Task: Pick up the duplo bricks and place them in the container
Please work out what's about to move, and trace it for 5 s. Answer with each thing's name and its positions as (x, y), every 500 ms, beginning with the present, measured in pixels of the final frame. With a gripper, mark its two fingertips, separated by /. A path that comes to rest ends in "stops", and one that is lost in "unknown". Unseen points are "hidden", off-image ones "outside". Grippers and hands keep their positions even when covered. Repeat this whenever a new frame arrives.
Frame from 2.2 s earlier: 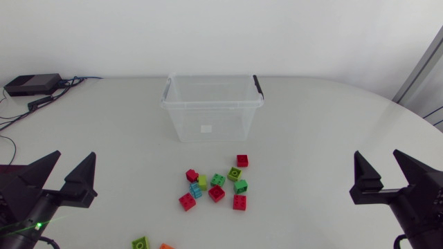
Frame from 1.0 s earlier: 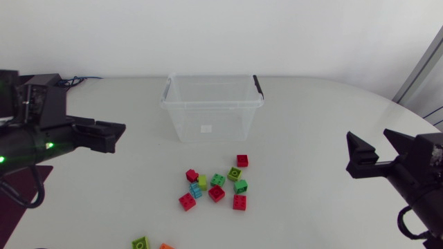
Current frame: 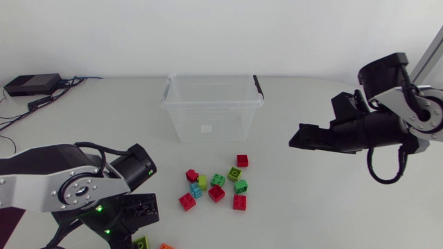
lime green square brick: (141, 244) (143, 246) (147, 200) (156, 126) (174, 68) (204, 100) (219, 120) stops
red brick: (242, 160) (242, 160) (242, 160) (242, 160) (248, 139) (247, 90) (233, 88) (220, 108) (209, 123) (204, 129) (204, 129)
robot's left gripper: (134, 233)/outside outside (141, 206)/(144, 218) (152, 134)/(159, 142) (172, 77)/(180, 81) (174, 82)/(193, 90) (148, 155)/(164, 180) (146, 223)/outside (150, 248)/outside outside (162, 233)/(168, 242)
robot's right gripper: (287, 147)/(314, 151) (248, 163)/(276, 161) (233, 167)/(257, 163) (236, 164)/(248, 162) (242, 144)/(251, 142) (241, 86)/(252, 85) (229, 77)/(238, 76) (229, 86)/(257, 84) (245, 118)/(274, 115) (249, 162)/(276, 150) (257, 223)/(269, 194)

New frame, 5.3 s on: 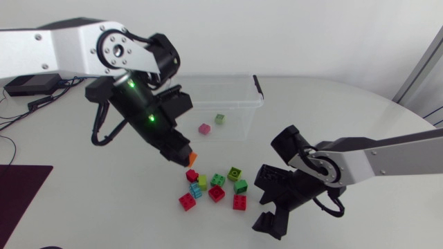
orange brick: (190, 158) (197, 133) (203, 108) (211, 150) (214, 165) stops
red brick: (239, 202) (249, 198) (258, 193) (264, 135) hidden (238, 120) stops
red brick: (192, 176) (192, 176) (192, 176) (192, 176) (192, 176) (192, 176) (192, 176) (188, 174) (180, 125) (187, 71) (191, 104)
lime green square brick: (235, 174) (233, 174) (232, 173) (232, 173) (235, 173) (235, 174) (235, 174) (235, 174) (235, 174) (239, 173) (250, 131)
robot's left gripper: (178, 164)/(186, 170) (183, 89)/(192, 93) (198, 83)/(206, 87) (173, 105)/(193, 120) (163, 144)/(177, 168) (179, 166)/(190, 189) (187, 163)/(199, 185) (187, 175)/(191, 183) (180, 127)/(186, 136) (187, 75)/(195, 81) (188, 77)/(204, 87)
robot's right gripper: (254, 233)/(262, 206) (234, 223)/(242, 195) (244, 217)/(247, 206) (254, 141)/(260, 132) (230, 80)/(238, 75) (223, 77)/(242, 69) (250, 98)/(274, 88) (233, 164)/(254, 147) (224, 176)/(244, 163) (231, 175)/(240, 170) (245, 148)/(254, 144)

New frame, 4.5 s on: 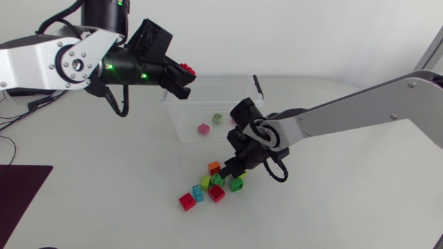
red brick: (187, 71) (191, 104) (192, 117) stops
lime green square brick: (239, 173) (250, 131) (244, 117) (226, 122) (212, 126) stops
red brick: (187, 201) (187, 201) (187, 201) (187, 201) (186, 195) (183, 166) (181, 137) (187, 86) (194, 122) stops
green brick: (236, 184) (236, 184) (235, 185) (235, 185) (235, 185) (235, 185) (235, 185) (233, 187) (245, 140) (235, 63) (227, 86)
robot's left gripper: (187, 75)/(195, 81) (188, 77)/(204, 87) (158, 109)/(178, 129) (175, 173)/(186, 201) (180, 200)/(187, 224) (184, 203)/(187, 212) (177, 141)/(182, 150) (184, 90)/(192, 96) (177, 71)/(196, 81) (170, 139)/(187, 160) (186, 178)/(196, 206)
robot's right gripper: (231, 175)/(240, 170) (245, 148)/(254, 144) (236, 73)/(246, 70) (218, 75)/(233, 71) (223, 107)/(249, 97) (233, 190)/(249, 165) (231, 206)/(243, 184) (233, 195)/(236, 189) (244, 151)/(249, 145) (232, 73)/(238, 69) (222, 80)/(237, 73)

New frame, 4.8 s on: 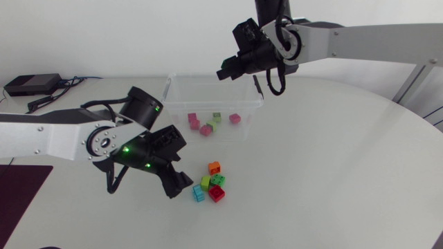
green brick: (228, 65) (226, 117) stops
light blue brick: (198, 193) (198, 193) (199, 192) (191, 155) (184, 118) (176, 81) (184, 103) (192, 125) (195, 133) stops
red brick: (217, 194) (217, 194) (217, 194) hidden hidden hidden hidden (222, 80) (225, 102) (228, 132) (228, 132)
robot's left gripper: (179, 162)/(192, 188) (190, 186)/(198, 214) (199, 191)/(203, 204) (180, 172)/(183, 181) (166, 121)/(171, 129) (178, 80)/(184, 85) (183, 84)/(194, 93) (162, 80)/(180, 100) (185, 150)/(196, 177) (199, 167)/(202, 196) (207, 178)/(207, 193)
robot's right gripper: (225, 73)/(231, 70) (228, 87)/(250, 76) (222, 169)/(245, 149) (213, 208)/(234, 188) (209, 205)/(225, 190) (216, 201)/(223, 194) (230, 159)/(239, 154) (222, 87)/(231, 84) (209, 91)/(226, 87) (222, 106)/(248, 95) (236, 190)/(257, 171)

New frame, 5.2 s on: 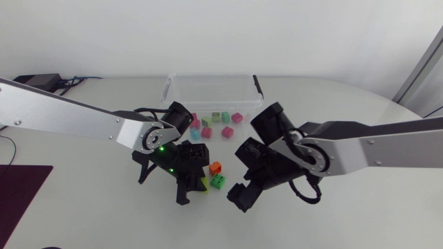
orange brick: (215, 168) (215, 168) (215, 168) (215, 168) (215, 168) (215, 168) (215, 168) (217, 169) (215, 160) (204, 104) (201, 71)
lime green rounded brick: (204, 185) (181, 149) (173, 100) (182, 92) (190, 117) (189, 133) hidden hidden hidden (189, 133) (189, 133)
green brick: (217, 181) (217, 181) hidden (223, 167) (237, 127) (235, 86) hidden hidden hidden (213, 126) (213, 126)
robot's left gripper: (205, 183)/(205, 192) (182, 147)/(183, 157) (172, 100)/(177, 108) (179, 78)/(185, 83) (185, 81)/(201, 94) (187, 118)/(204, 142) (202, 150)/(215, 174) (207, 157)/(218, 178) (213, 173)/(216, 179) (197, 100)/(202, 105) (196, 71)/(208, 78)
robot's right gripper: (228, 202)/(246, 181) (212, 198)/(228, 176) (215, 193)/(223, 181) (221, 191)/(226, 184) (241, 136)/(248, 130) (229, 91)/(237, 86) (220, 80)/(234, 75) (232, 65)/(258, 57) (264, 118)/(290, 106) (275, 171)/(299, 157) (277, 186)/(302, 171)

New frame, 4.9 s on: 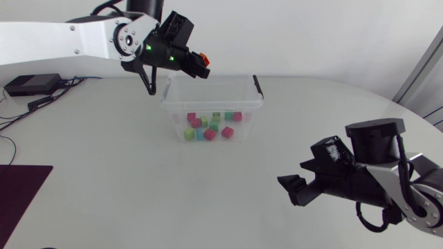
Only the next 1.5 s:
orange brick: (202, 60) (195, 115) stops
robot's left gripper: (199, 66)/(206, 70) (173, 73)/(194, 84) (119, 73)/(149, 87) (62, 91)/(102, 107)
robot's right gripper: (276, 183)/(300, 168) (288, 172)/(316, 157) (316, 161)/(351, 148) (348, 156)/(391, 146)

